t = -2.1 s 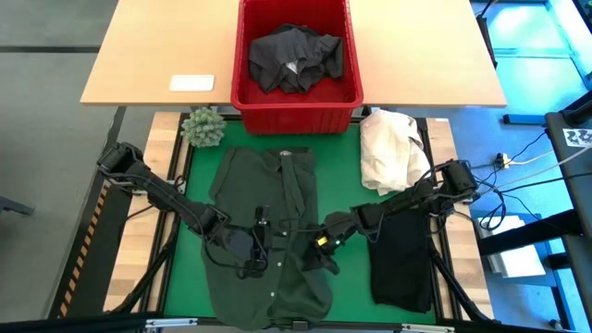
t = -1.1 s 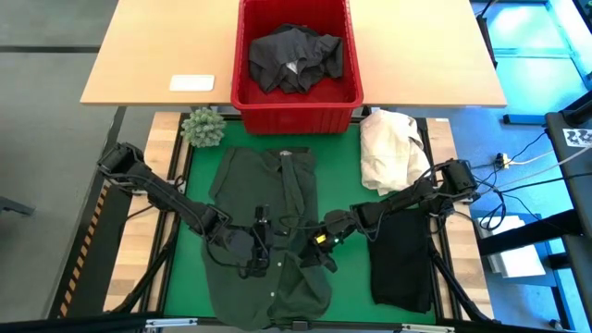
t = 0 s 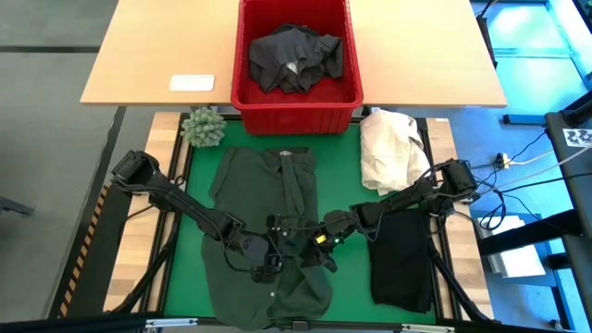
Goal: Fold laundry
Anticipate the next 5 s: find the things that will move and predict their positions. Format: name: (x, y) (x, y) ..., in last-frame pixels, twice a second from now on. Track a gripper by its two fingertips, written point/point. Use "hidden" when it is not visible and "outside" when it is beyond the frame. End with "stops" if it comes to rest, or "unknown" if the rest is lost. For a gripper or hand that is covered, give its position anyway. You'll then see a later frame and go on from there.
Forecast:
left gripper: (296, 244)/(291, 260) (299, 242)/(294, 259) (303, 245)/(298, 260) (303, 253)/(302, 258) (295, 268)/(293, 271) (290, 267)/(288, 270) (285, 266)/(283, 269) (281, 260)/(279, 264) (281, 258)/(278, 263) (283, 259)/(280, 267) (292, 258)/(284, 275)
right gripper: (294, 252)/(300, 266) (294, 252)/(300, 266) (294, 252)/(300, 266) (294, 252)/(300, 266) (294, 251)/(300, 265) (304, 257)/(310, 272) (313, 263)/(320, 280) (318, 267)/(324, 281) (315, 271)/(320, 283) (311, 275)/(314, 288) (308, 276)/(312, 289)

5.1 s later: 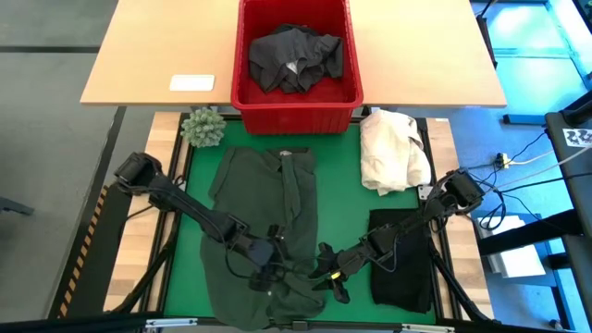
dark green button-up shirt: (263, 237) (263, 237) (263, 237) (262, 237) (261, 238) (259, 239) (259, 238) (259, 238) (265, 236) (271, 235) (275, 235)
left gripper: (294, 258)/(285, 277) (301, 265)/(293, 282) (303, 268)/(297, 282) (298, 277)/(296, 281) (283, 290)/(281, 293) (280, 291)/(277, 293) (281, 288)/(278, 291) (279, 289)/(277, 291) (278, 290)/(275, 293) (277, 291)/(274, 294) (278, 285)/(276, 288)
right gripper: (308, 277)/(312, 290) (308, 277)/(312, 290) (308, 277)/(312, 289) (308, 271)/(311, 283) (308, 250)/(309, 262) (304, 239)/(305, 249) (302, 231)/(303, 238) (302, 222)/(302, 226) (308, 217)/(309, 221) (314, 213)/(315, 216) (317, 213)/(318, 216)

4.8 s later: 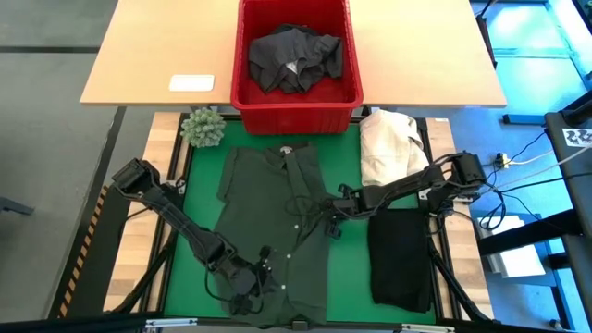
left gripper: (277, 290)/(274, 292) (280, 278)/(278, 282) (280, 273)/(278, 279) (277, 269)/(275, 276) (279, 264)/(278, 271) (280, 264)/(278, 271) (280, 264)/(278, 271) (279, 260)/(278, 268) (250, 227)/(248, 231) (228, 185)/(223, 182) (231, 181)/(226, 182)
right gripper: (314, 212)/(315, 215) (321, 215)/(322, 217) (320, 213)/(321, 216) (316, 212)/(317, 215) (308, 204)/(309, 207) (304, 191)/(304, 196) (301, 194)/(302, 203) (310, 201)/(311, 211) (316, 228)/(317, 239) (314, 232)/(314, 242) (314, 233)/(314, 244)

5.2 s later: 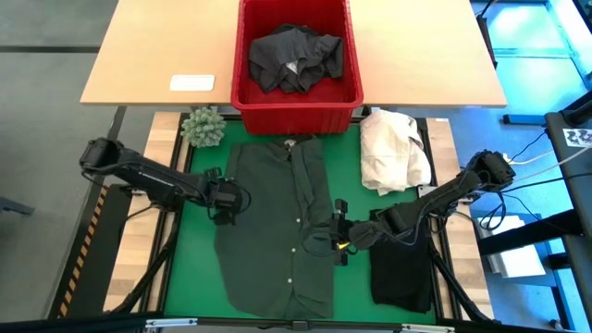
left gripper: (232, 179)/(227, 181) (238, 182)/(233, 183) (243, 184)/(239, 186) (249, 187)/(245, 188) (255, 186)/(251, 186) (261, 185)/(257, 184) (262, 179)/(260, 189) (268, 173)/(267, 186) (273, 174)/(272, 184) (276, 180)/(275, 186) (284, 176)/(284, 180)
right gripper: (314, 234)/(314, 244) (314, 234)/(314, 244) (314, 234)/(314, 244) (314, 234)/(314, 244) (311, 229)/(312, 239) (309, 223)/(310, 233) stops

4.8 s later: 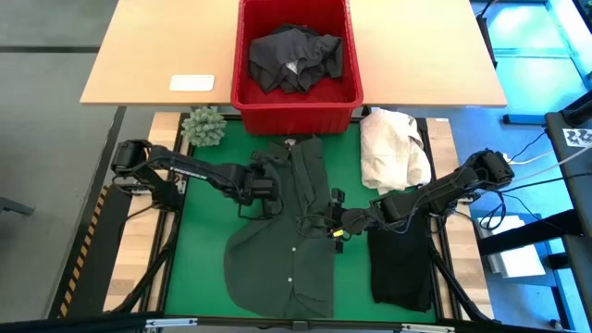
left gripper: (279, 183)/(278, 187) (291, 168)/(291, 171) (295, 161)/(295, 166) (295, 159)/(295, 166) (295, 156)/(296, 166) (292, 164)/(292, 174) (278, 202)/(275, 213) (247, 231)/(244, 241) (233, 231)/(234, 241) (225, 234)/(228, 242) (220, 238)/(223, 243)

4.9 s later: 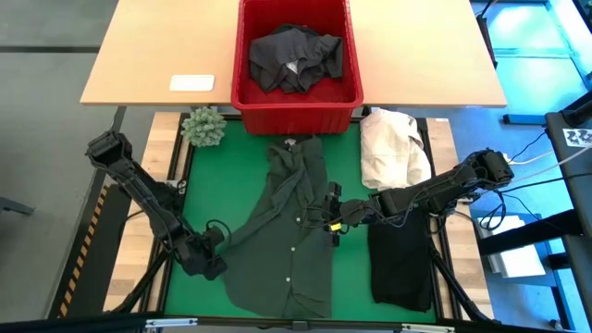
left gripper: (220, 238)/(224, 243) (217, 239)/(220, 241) (237, 242)/(239, 245) (241, 249)/(243, 252) (248, 259)/(248, 262) (258, 266)/(257, 270) (271, 263)/(270, 266) (285, 259)/(283, 263) (290, 252)/(287, 260) (286, 247)/(283, 259) (276, 242)/(273, 254)
right gripper: (308, 216)/(309, 226) (308, 216)/(309, 226) (308, 216)/(309, 226) (308, 216)/(309, 226) (308, 216)/(309, 226) (308, 215)/(309, 226) (308, 215)/(309, 225) (308, 215)/(309, 225) (308, 215)/(309, 225) (305, 208)/(306, 219) (295, 192)/(296, 203)

